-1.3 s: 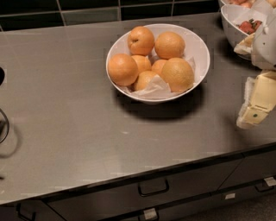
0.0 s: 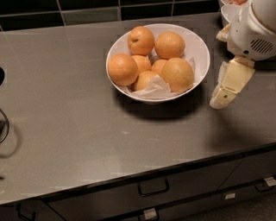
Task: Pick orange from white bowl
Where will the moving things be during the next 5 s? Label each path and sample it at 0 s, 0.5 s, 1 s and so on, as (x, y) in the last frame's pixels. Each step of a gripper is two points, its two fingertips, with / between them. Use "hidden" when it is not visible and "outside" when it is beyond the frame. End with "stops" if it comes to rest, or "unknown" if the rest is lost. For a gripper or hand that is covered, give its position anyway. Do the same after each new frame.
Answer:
robot gripper: (215, 105)/(218, 37) (211, 104)/(216, 37) (202, 101)/(214, 36) (190, 100)/(209, 38) (182, 99)/(201, 41) (181, 98)/(201, 41) (175, 94)/(197, 44) (173, 90)/(194, 46) (173, 84)/(188, 53) (173, 83)/(186, 55) (171, 83)/(184, 56)

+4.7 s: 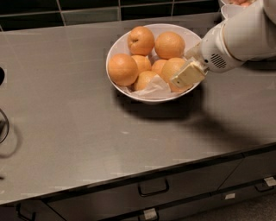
robot gripper: (172, 82)/(185, 56) (171, 84)/(183, 57) (169, 85)/(181, 57) (169, 86)/(181, 58) (169, 87)/(180, 59) (169, 88)/(180, 60) (169, 89)/(179, 61) (169, 89)/(177, 62) (169, 89)/(177, 63) (168, 87)/(177, 59) (167, 85)/(178, 55)

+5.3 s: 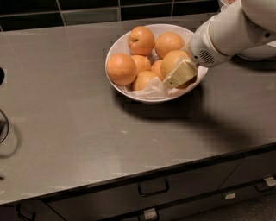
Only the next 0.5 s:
large orange: (179, 70) (180, 58)
robot gripper: (166, 84)/(178, 53) (167, 74)/(181, 41)

